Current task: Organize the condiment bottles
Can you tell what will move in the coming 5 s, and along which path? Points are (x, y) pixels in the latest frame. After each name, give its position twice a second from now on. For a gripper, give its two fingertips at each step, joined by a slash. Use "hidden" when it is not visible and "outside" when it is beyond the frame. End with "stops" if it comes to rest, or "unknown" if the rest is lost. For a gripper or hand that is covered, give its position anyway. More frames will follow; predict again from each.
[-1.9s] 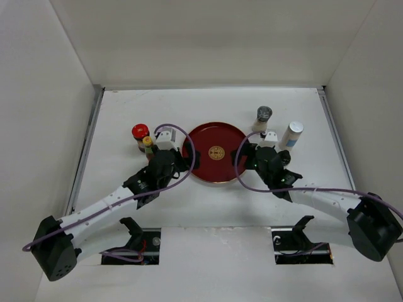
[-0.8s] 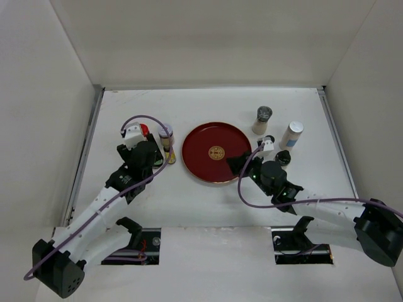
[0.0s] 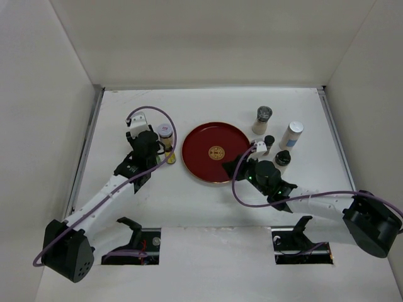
green-labelled sauce bottle: (152, 154) (150, 146) (198, 133) hidden hidden (203, 127) stops
small yellow-labelled bottle: (169, 154) (169, 154) hidden hidden hidden hidden (169, 154) hidden (173, 152) (191, 146) (194, 143)
robot's left gripper: (141, 139)/(149, 136) (135, 122)/(145, 119) (189, 107)/(198, 107) (200, 110)/(208, 111) (200, 114)/(207, 114) (184, 107)/(206, 106) (158, 129)/(174, 127) (161, 140)/(172, 139) (163, 139)/(169, 138) (186, 132)/(192, 132) (182, 131)/(199, 130)
robot's right gripper: (222, 163)/(229, 162) (224, 159)/(232, 157) (231, 154)/(239, 154) (232, 154)/(240, 154) (232, 154)/(240, 154) stops

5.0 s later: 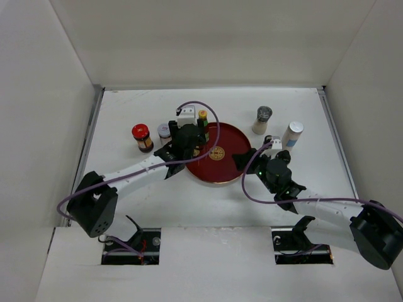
short white-lidded jar: (166, 135) hidden hidden hidden hidden hidden (200, 162) stops
red-lidded dark jar: (142, 138) (142, 138) (142, 138) (142, 138) (142, 138) (142, 138) (142, 138) hidden hidden hidden (147, 131)
robot's left gripper: (183, 131)/(199, 130) (161, 129)/(179, 125) (158, 133)/(175, 128) (160, 133)/(173, 130) (169, 142)/(184, 141) (192, 155)/(206, 158) (191, 155)/(210, 158) (153, 136)/(176, 131) (131, 137)/(152, 128) (135, 134)/(149, 129) (139, 125)/(157, 120)

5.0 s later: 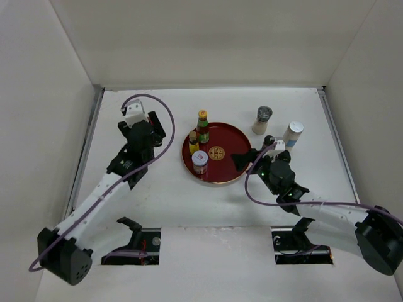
red-lidded dark jar: (147, 131) hidden hidden hidden (222, 145) stops
grey-topped salt grinder: (262, 120) (262, 120) (262, 120) (262, 120) (262, 120) (262, 120) (262, 120) (261, 119) (235, 118) (224, 123) (224, 125)
robot's left gripper: (138, 127)/(155, 122) (202, 116)/(220, 118) (217, 134)/(232, 137) (214, 135)/(233, 138) (213, 108)/(238, 110) (153, 141)/(174, 134) (152, 159)/(171, 150) (154, 157)/(173, 148) stops
robot's right gripper: (232, 154)/(246, 153) (242, 149)/(256, 151) (249, 147)/(262, 150) (251, 147)/(264, 150) (258, 144)/(261, 145) (264, 112)/(283, 119) (259, 109)/(279, 113) (256, 112)/(270, 114) (228, 110)/(242, 109) (219, 118)/(233, 117) (232, 109)/(251, 110)

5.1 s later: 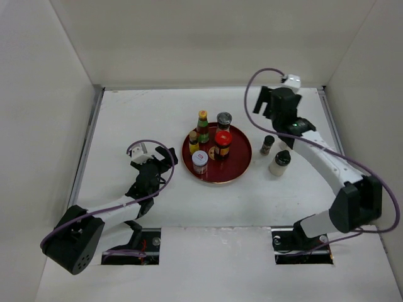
white shaker with blue label: (292, 136) (292, 136) (286, 132) (255, 118) (239, 133) stops
black-capped white bottle: (280, 163) (280, 163) (280, 163) (280, 163) (280, 163) (280, 163) (280, 163) (281, 162) hidden (223, 165) (222, 165)
robot's right gripper: (259, 103)/(281, 108) (286, 123)/(307, 131) (292, 121)/(306, 127) (248, 110)/(263, 111) (235, 124)/(251, 124) (258, 119)/(280, 124) (276, 157)/(296, 165) (278, 154)/(292, 160) (244, 149)/(258, 151) (215, 160)/(232, 158) (260, 130)/(280, 138)

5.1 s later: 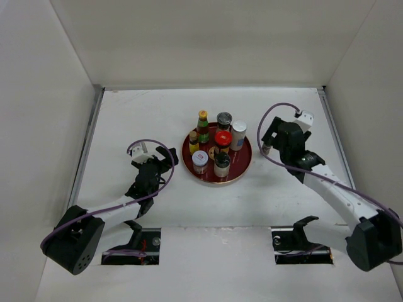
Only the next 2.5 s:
small black-capped spice jar: (267, 145) (267, 144) (259, 146) (236, 155) stops
robot's right gripper: (268, 131)/(287, 139) (265, 139)/(277, 142) (257, 132)/(266, 134) (234, 149)/(244, 149) (245, 138)/(265, 141) (285, 131)/(300, 144)

